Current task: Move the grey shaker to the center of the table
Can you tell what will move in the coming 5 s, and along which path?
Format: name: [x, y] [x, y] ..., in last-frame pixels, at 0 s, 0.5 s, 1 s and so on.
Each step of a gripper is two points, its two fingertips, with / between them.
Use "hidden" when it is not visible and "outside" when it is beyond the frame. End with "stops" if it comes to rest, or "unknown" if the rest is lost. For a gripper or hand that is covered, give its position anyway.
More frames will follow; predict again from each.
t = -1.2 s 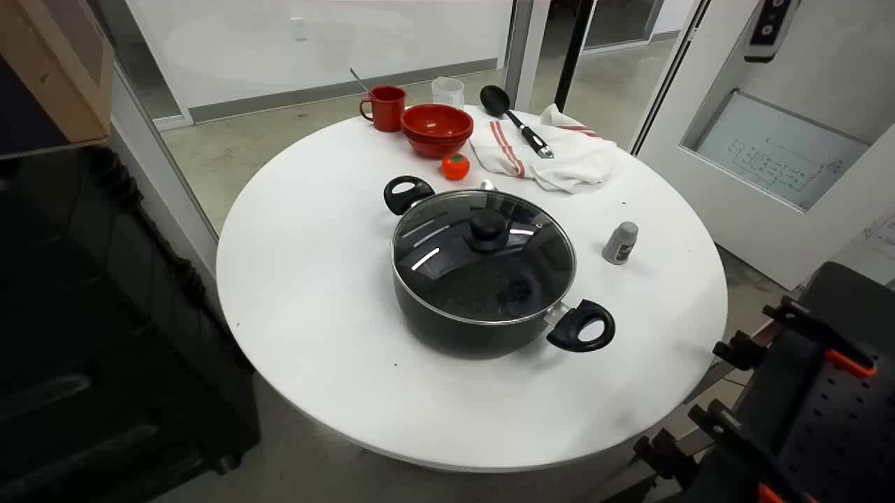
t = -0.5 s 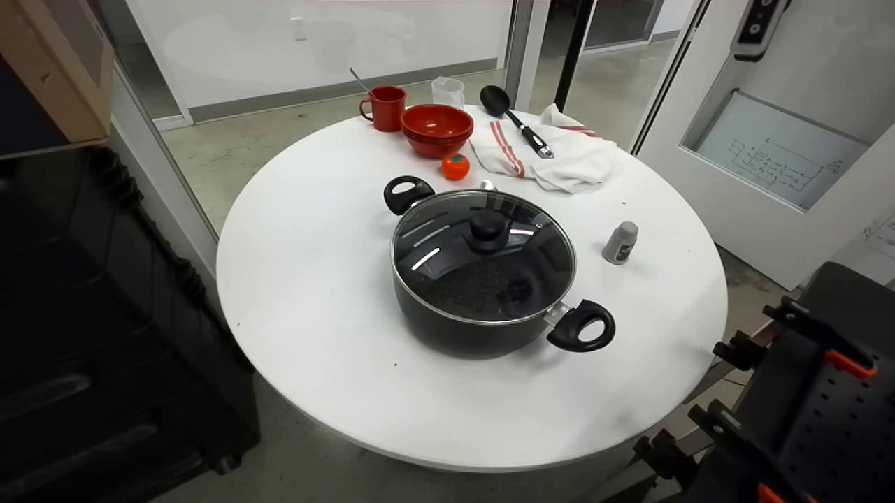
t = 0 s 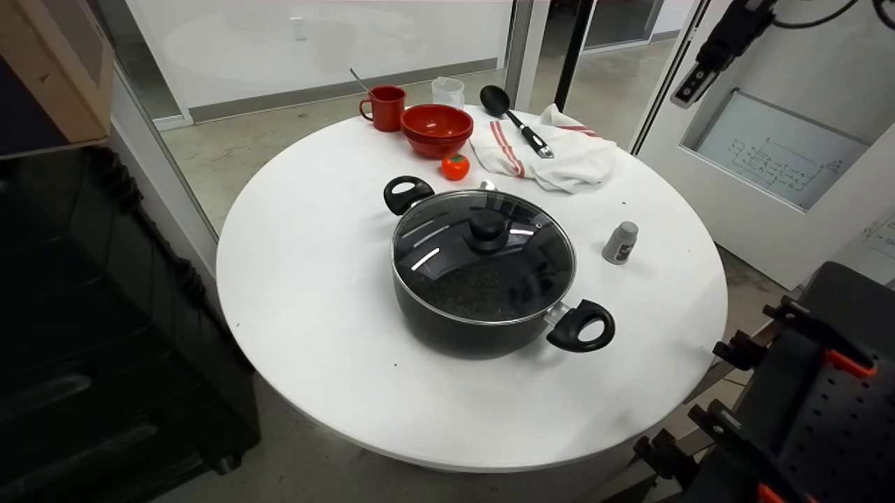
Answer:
grey shaker: [621, 243] [621, 243] [621, 243] [621, 243] [621, 243] [620, 245] [622, 241] [591, 202] [538, 142] [507, 114] [495, 142]
gripper: [688, 100]/[677, 106] [684, 171]/[670, 188] [664, 211]/[650, 232] [649, 221]/[634, 244] [638, 232]/[624, 254] [622, 238]/[612, 253] [629, 237]/[620, 247] [592, 213]/[582, 223] [532, 136]/[517, 142] [512, 105]/[495, 108] [504, 142]/[487, 144]

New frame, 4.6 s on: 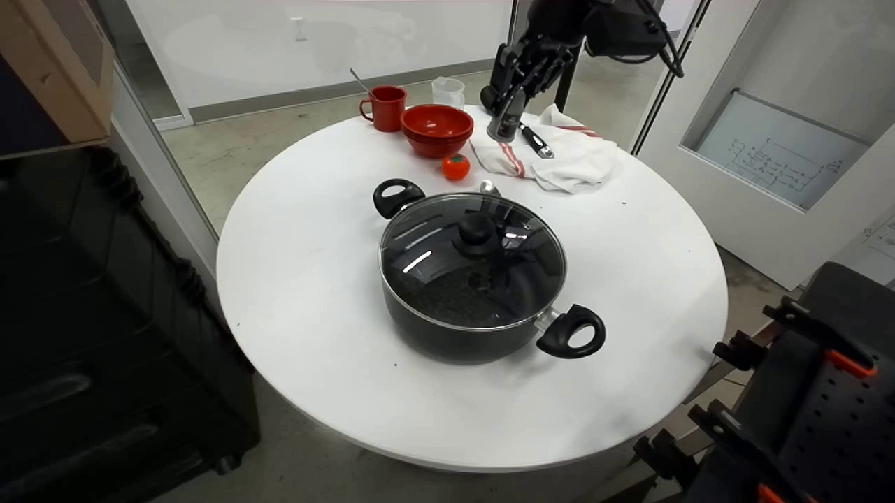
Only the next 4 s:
grey shaker: [506, 116] [493, 148] [487, 170] [488, 183] [490, 195] [491, 201] stops
gripper: [513, 113]/[496, 116] [500, 146]/[483, 146] [493, 167]/[477, 169] [491, 196]/[477, 200] [492, 196]/[477, 202] [507, 187]/[480, 196] [504, 179]/[472, 186] [510, 116]/[479, 113] [573, 68]/[553, 54]

